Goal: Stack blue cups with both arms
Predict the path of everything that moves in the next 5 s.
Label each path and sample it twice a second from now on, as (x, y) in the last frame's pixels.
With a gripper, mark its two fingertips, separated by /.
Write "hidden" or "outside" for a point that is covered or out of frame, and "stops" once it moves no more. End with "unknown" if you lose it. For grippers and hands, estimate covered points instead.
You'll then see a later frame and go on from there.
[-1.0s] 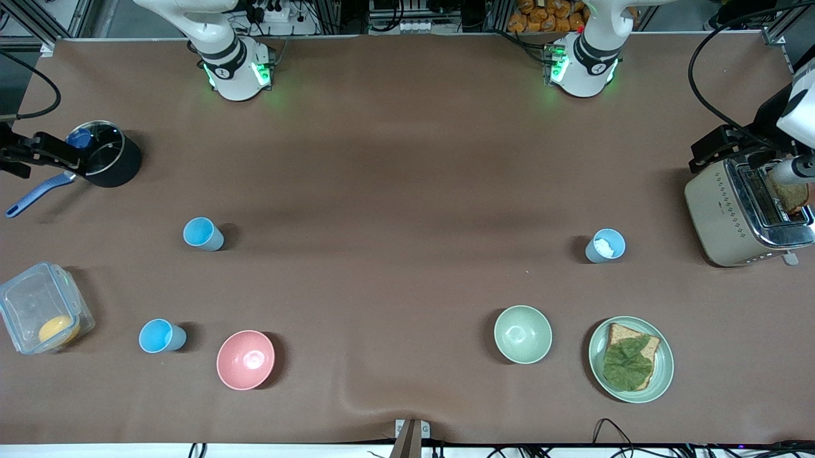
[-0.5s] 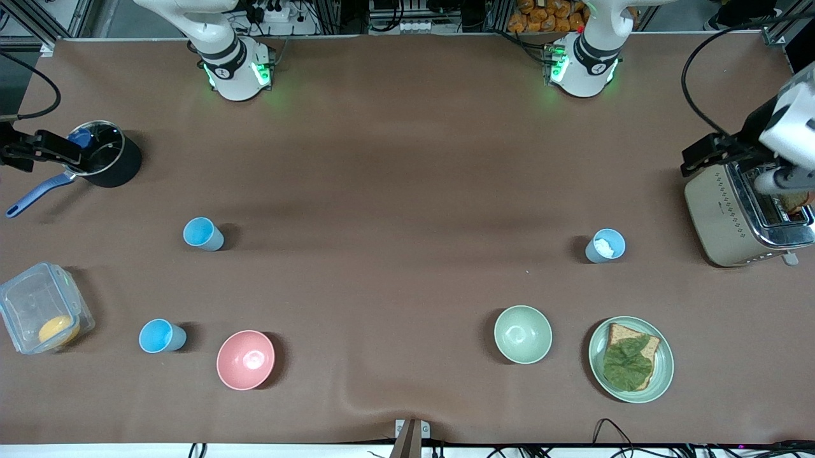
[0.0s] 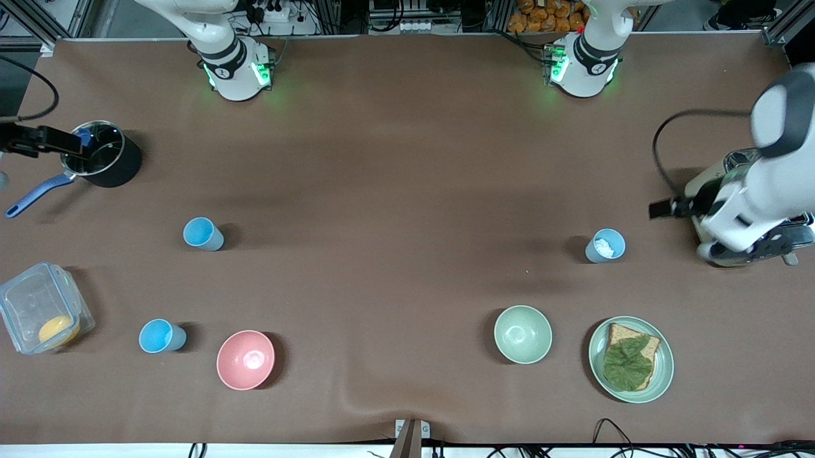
empty blue cup: (202, 234) (202, 234) (202, 234) (203, 234) (206, 232) (209, 229) (209, 228) (211, 228) (219, 228) (238, 228) (304, 208)
blue cup with white contents: (605, 246) (605, 246) (605, 246) (605, 246) (576, 237) (529, 222) (483, 213) (441, 212) (422, 218) (414, 221) (414, 221)
robot's left gripper: (653, 215)/(697, 211) (617, 243)/(653, 240) (609, 244)/(642, 242) (607, 247)/(622, 246) (608, 245)/(609, 245) (542, 221)/(544, 221) (486, 210)/(487, 210) (453, 209)/(454, 209) (429, 216)/(430, 216) (421, 223)/(431, 217) (447, 243)/(474, 219)
robot's right gripper: (41, 153)/(88, 154) (125, 214)/(161, 215) (156, 231)/(190, 232) (171, 231)/(204, 231) (177, 226)/(207, 226) (195, 225)/(201, 226) (199, 226)/(200, 226) (196, 226)/(198, 226) (199, 226)/(200, 226) (223, 226)/(224, 226) (284, 207)/(286, 207)

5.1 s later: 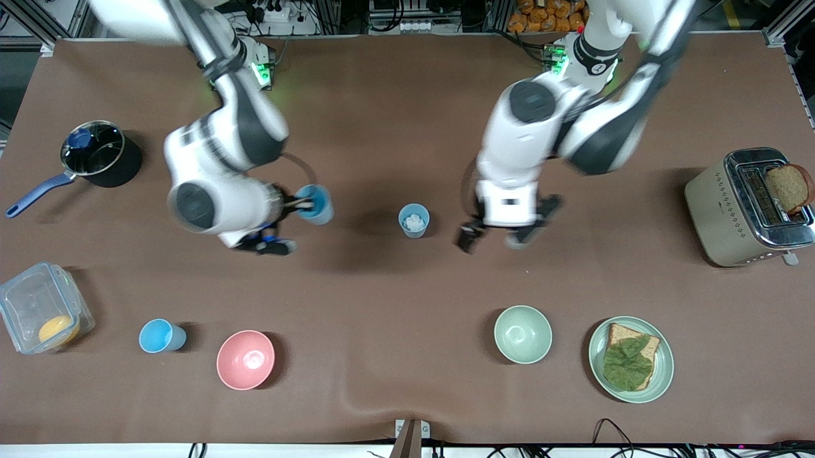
empty blue cup: (315, 205) (380, 192) (405, 197) (413, 205) (413, 210) stops
robot's left gripper: (467, 250)/(493, 224) (599, 264)/(639, 245) (689, 238)/(737, 224) (725, 202)/(776, 187) (705, 193)/(757, 180) (697, 177)/(750, 166) (686, 164)/(741, 157) (676, 151)/(729, 145) stops
robot's right gripper: (300, 202)/(302, 202) (368, 188)/(370, 188) (393, 191)/(395, 191) (402, 200)/(403, 200) (401, 201)/(405, 202) (329, 217)/(362, 223) (166, 234)/(207, 230) (89, 184)/(136, 179) (55, 172)/(104, 172) (36, 173)/(87, 173) (42, 167)/(92, 166)

